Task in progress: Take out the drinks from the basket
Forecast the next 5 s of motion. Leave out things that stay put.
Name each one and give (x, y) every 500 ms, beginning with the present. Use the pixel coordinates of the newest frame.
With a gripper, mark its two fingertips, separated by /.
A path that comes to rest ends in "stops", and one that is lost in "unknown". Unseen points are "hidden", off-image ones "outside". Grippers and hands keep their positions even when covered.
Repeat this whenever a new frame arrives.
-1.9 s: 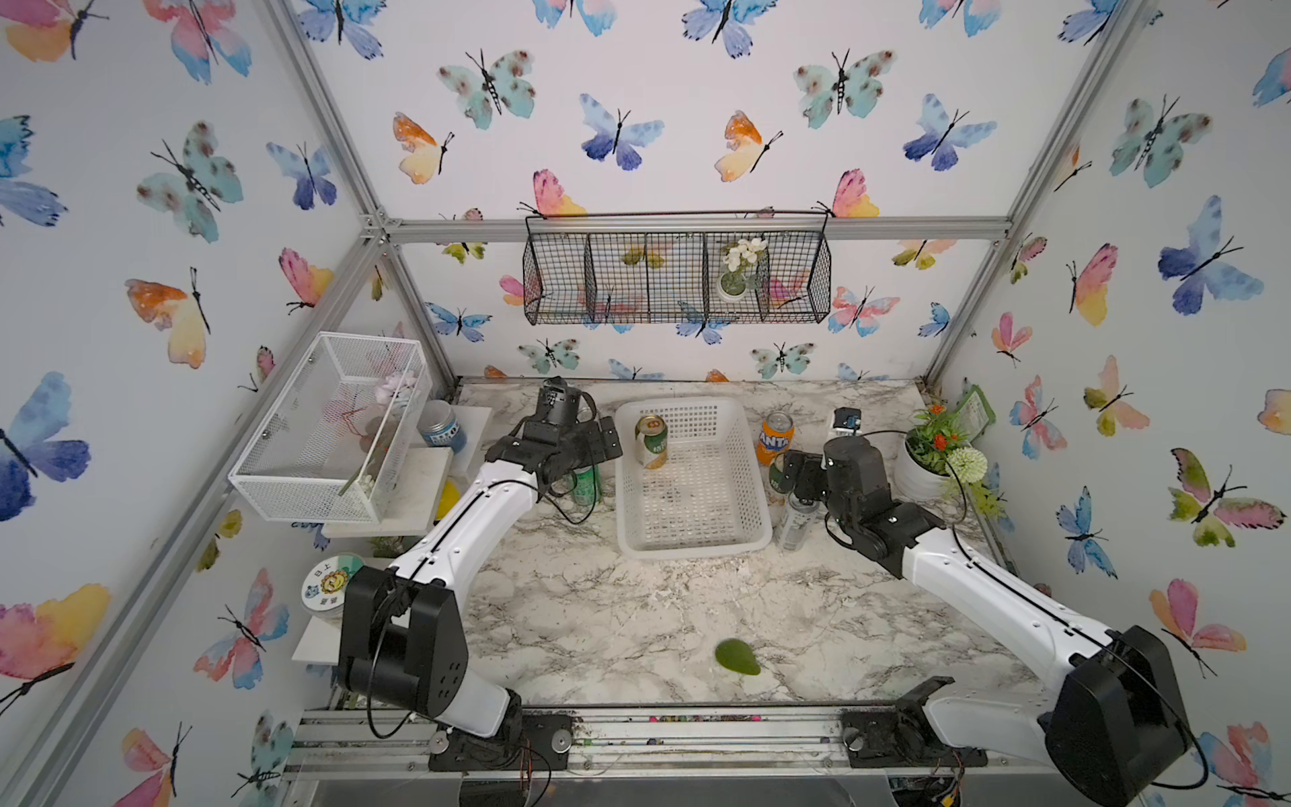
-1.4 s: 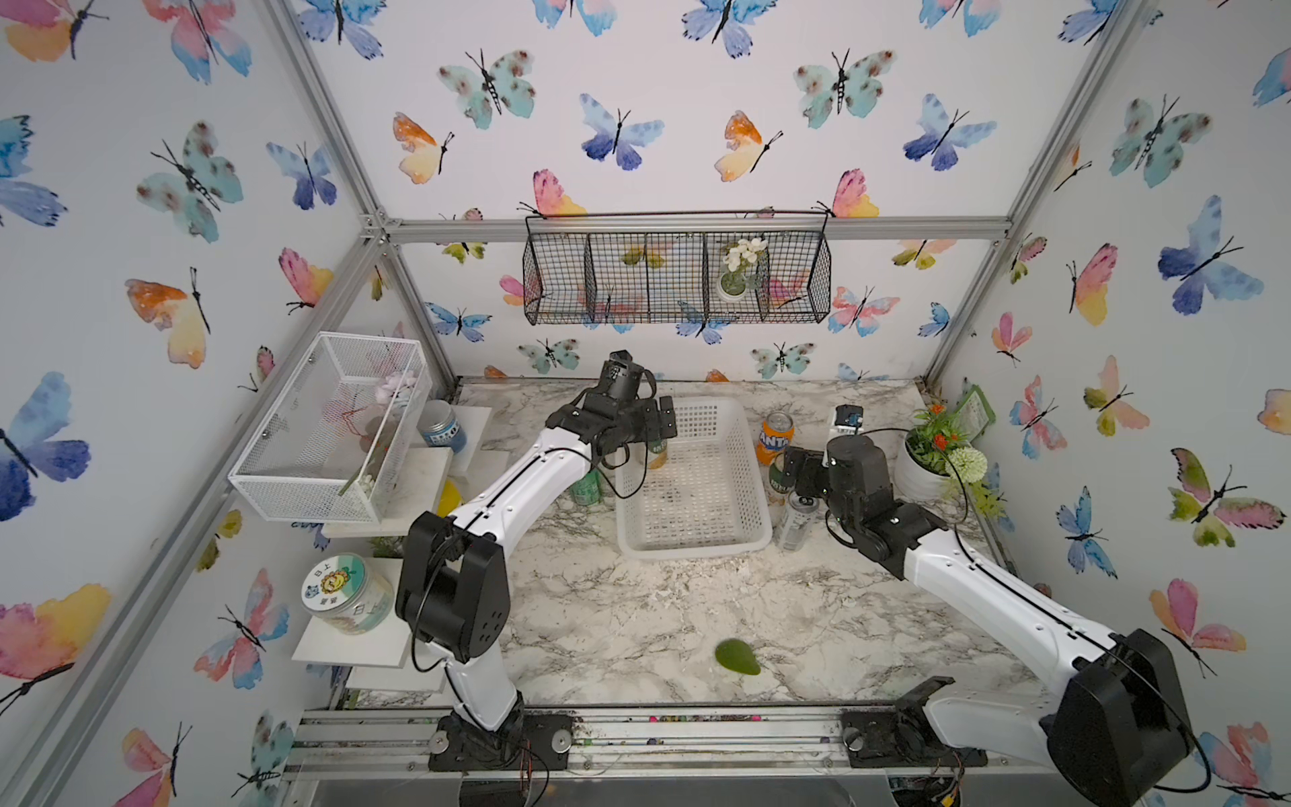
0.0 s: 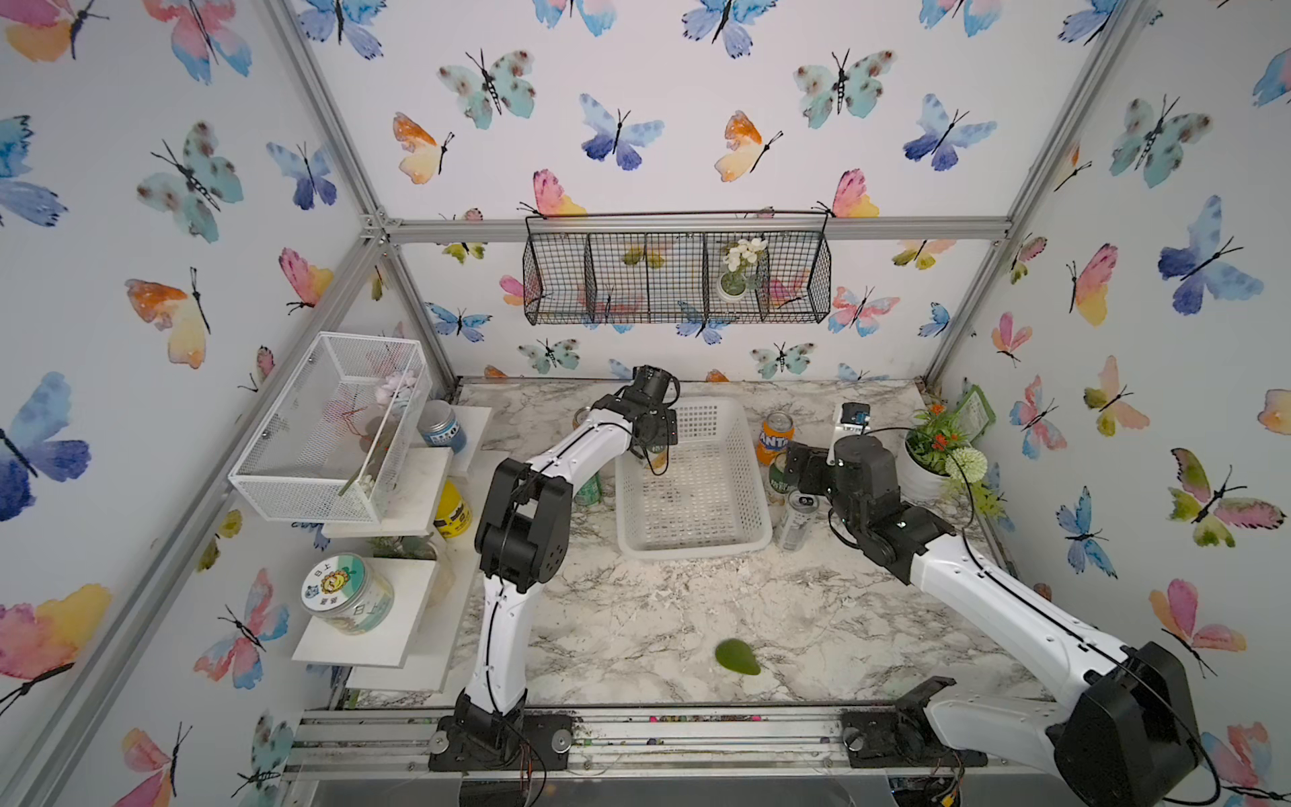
green and gold can: (654, 444) (654, 442) (644, 419) (599, 462) (574, 521) (582, 536) stops
left gripper: (637, 442)/(672, 440) (637, 440)/(672, 438) (628, 417)/(662, 415) (585, 454)/(620, 453) (558, 514)/(594, 514) (565, 529)/(601, 529) (567, 533)/(605, 533) (561, 529)/(613, 527) (559, 489)/(609, 483) (516, 458)/(565, 448) (473, 462)/(546, 441)

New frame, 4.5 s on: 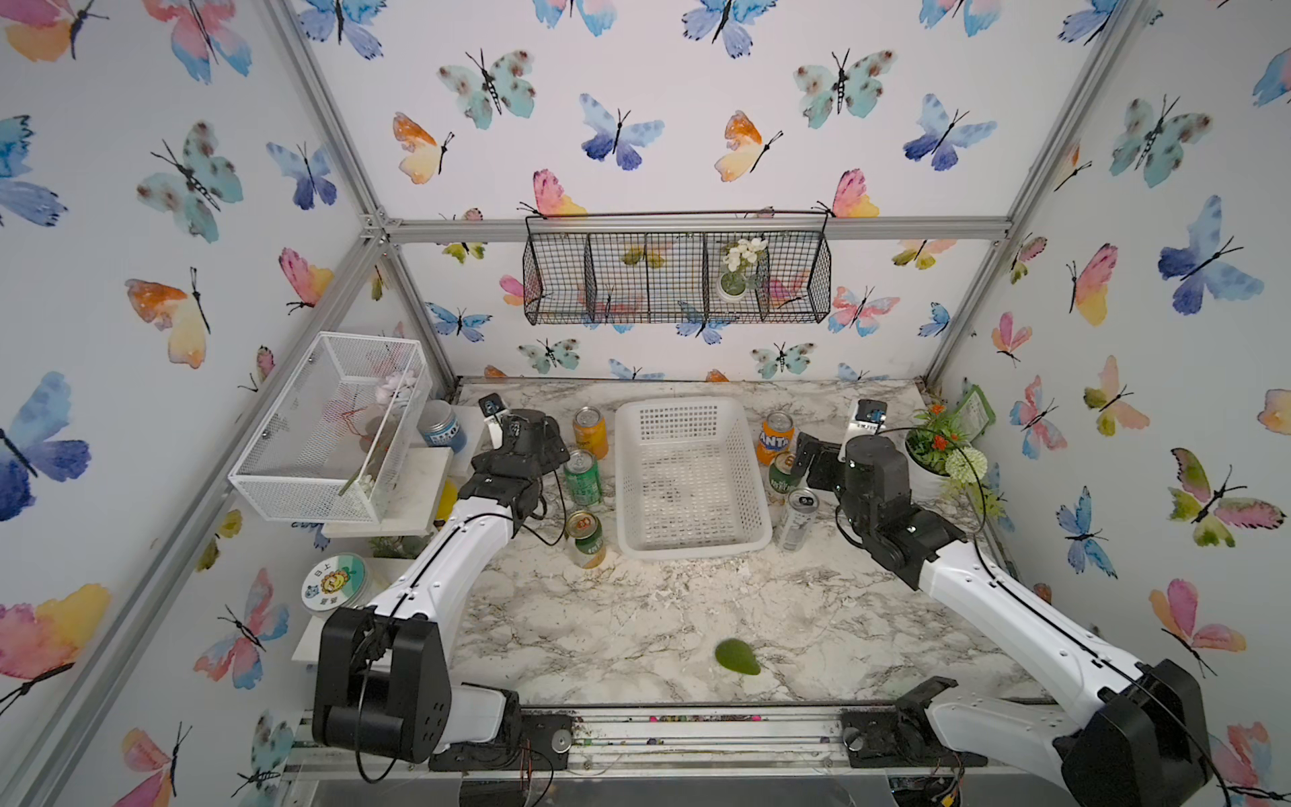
left gripper: (516, 458)/(565, 448) (473, 462)/(546, 441) (467, 481)/(543, 464) (470, 500)/(546, 486) (473, 512)/(547, 497) stops
right gripper: (795, 446)/(845, 456) (795, 446)/(845, 456) (795, 447)/(845, 457) (795, 449)/(846, 459) (798, 453)/(849, 463) (803, 456)/(855, 465) (818, 464)/(873, 475) (853, 474)/(914, 490) (853, 502)/(920, 518) (849, 488)/(916, 504) (846, 485)/(914, 501)

